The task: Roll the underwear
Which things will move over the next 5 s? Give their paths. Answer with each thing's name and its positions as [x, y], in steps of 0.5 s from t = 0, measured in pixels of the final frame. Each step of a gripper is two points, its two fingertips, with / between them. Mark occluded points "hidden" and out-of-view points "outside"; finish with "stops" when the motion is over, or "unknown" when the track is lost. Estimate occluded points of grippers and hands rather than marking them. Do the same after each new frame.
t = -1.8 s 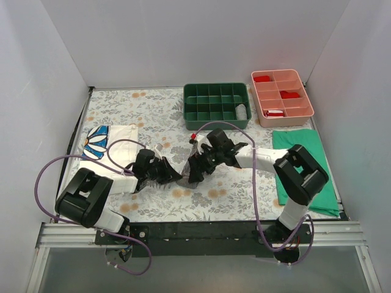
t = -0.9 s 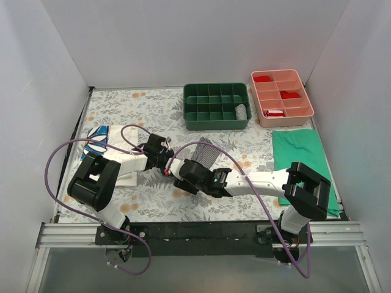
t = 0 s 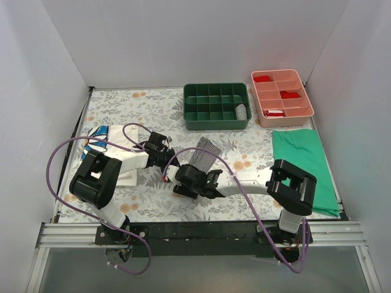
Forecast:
grey striped underwear: [200, 160] [202, 159] [202, 160] [193, 169] [190, 176] [194, 179] [197, 179] [198, 179] [198, 179] [201, 181] [207, 179]
robot's left gripper: [183, 175]/[184, 174] [184, 175]/[185, 174] [183, 175]/[185, 174] [172, 172]/[186, 165] [164, 176]/[179, 168] [164, 177]/[177, 170] [172, 187]/[182, 181] [180, 187]/[188, 184] [186, 186]/[189, 185] [191, 181]/[193, 181] [195, 181]/[196, 181]
robot's right gripper: [189, 188]/[193, 176] [191, 183]/[195, 175] [190, 182]/[192, 179] [184, 189]/[185, 186] [186, 193]/[187, 192] [190, 193]/[191, 192] [192, 193]/[193, 193] [192, 193]/[194, 193] [192, 193]/[194, 193] [186, 194]/[195, 190] [202, 187]/[217, 178]

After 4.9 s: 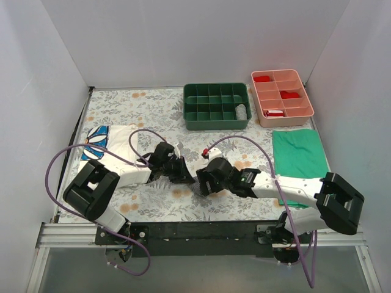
grey striped underwear: [206, 180] [214, 172] [214, 172] [214, 173] [217, 175] [213, 182] stops
robot's left gripper: [193, 182]/[194, 181] [197, 181]/[198, 180] [196, 182]/[198, 182] [196, 183]/[198, 182] [192, 183]/[201, 180] [187, 173]/[199, 169] [185, 183]/[197, 180] stops
robot's right gripper: [201, 187]/[215, 180] [195, 193]/[207, 181] [198, 195]/[208, 184] [203, 193]/[206, 190] [208, 194]/[209, 193] [210, 195]/[210, 195] [210, 196]/[211, 196] stops

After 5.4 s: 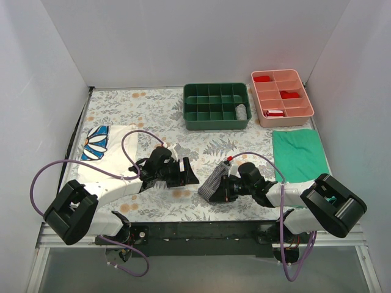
robot's left gripper: [186, 184]/[199, 182] [189, 189]/[200, 188] [198, 188]/[205, 187] [201, 188]/[203, 188] [203, 187]/[204, 187] [203, 187]/[204, 186] [204, 186]/[205, 186] [208, 185]/[209, 185] stops
robot's right gripper: [210, 199]/[211, 199] [210, 199]/[210, 199] [209, 199]/[210, 199] [209, 199]/[210, 199] [209, 199]/[210, 199] [210, 198]/[212, 198] [214, 192]/[222, 190] [208, 195]/[218, 187] [211, 202]/[220, 192] [214, 197]/[219, 191] [215, 194]/[216, 194]

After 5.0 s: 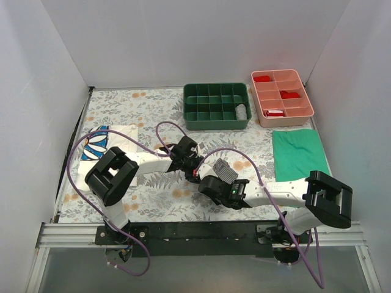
grey striped underwear: [218, 176] [199, 183] [193, 183] [191, 185] [192, 183] [192, 183] [193, 183] [197, 182] [197, 179] [198, 176] [199, 175]
robot's left gripper: [206, 184]/[208, 183] [185, 173]/[193, 171] [177, 174]/[188, 171] [175, 182]/[185, 179] [174, 191]/[184, 188] [178, 190]/[185, 187] [183, 188]/[184, 187] [186, 184]/[187, 183] stops
robot's right gripper: [215, 194]/[215, 193] [199, 197]/[200, 196] [196, 198]/[196, 198] [194, 196]/[194, 196] [193, 193]/[194, 193] [193, 193]/[194, 193] [193, 194]/[194, 193] [199, 184]/[205, 179] [198, 191]/[205, 182] [198, 194]/[204, 185] [197, 194]/[202, 185]

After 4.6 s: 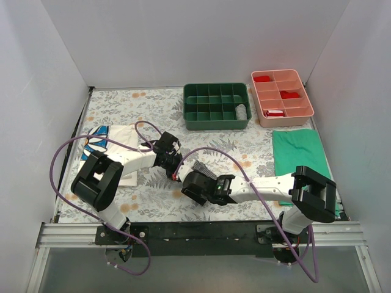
grey striped underwear: [199, 175] [199, 175] [198, 175] [196, 176] [194, 179] [194, 180] [195, 181] stops
robot's left gripper: [188, 182]/[189, 181] [188, 182]/[189, 182] [188, 182]/[189, 181] [181, 177]/[190, 175] [173, 168]/[186, 163] [168, 175]/[182, 170] [170, 182]/[184, 176] [177, 182]/[188, 178] [180, 186]/[189, 183] [184, 184]/[190, 182] [189, 179]/[191, 179]
robot's right gripper: [197, 194]/[203, 185] [197, 193]/[201, 186] [198, 191]/[200, 188] [194, 191]/[197, 188] [194, 191]/[196, 189] [195, 193]/[197, 191] [196, 192]/[197, 191] [197, 193]/[198, 193] [197, 192]/[199, 192] [197, 192]/[199, 193] [196, 191]/[201, 190]

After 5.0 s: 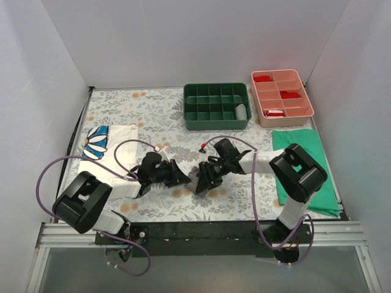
grey striped underwear: [197, 181] [200, 179] [201, 178] [200, 177] [200, 177] [199, 177] [199, 177] [191, 182] [186, 185] stops
robot's left gripper: [189, 180]/[190, 179] [193, 177]/[194, 177] [194, 177]/[195, 177] [193, 178]/[195, 178] [193, 178]/[195, 178] [193, 178]/[195, 178] [192, 178]/[195, 177] [182, 173]/[190, 171] [172, 168]/[184, 164] [166, 184]/[177, 179] [172, 189]/[181, 185]
robot's right gripper: [196, 191]/[201, 191] [205, 185]/[214, 179] [203, 186]/[212, 178] [203, 190]/[210, 180] [204, 191]/[210, 181] [203, 191]/[209, 181] [204, 187]/[206, 185] [193, 190]/[195, 187] [189, 194]/[191, 192] stops

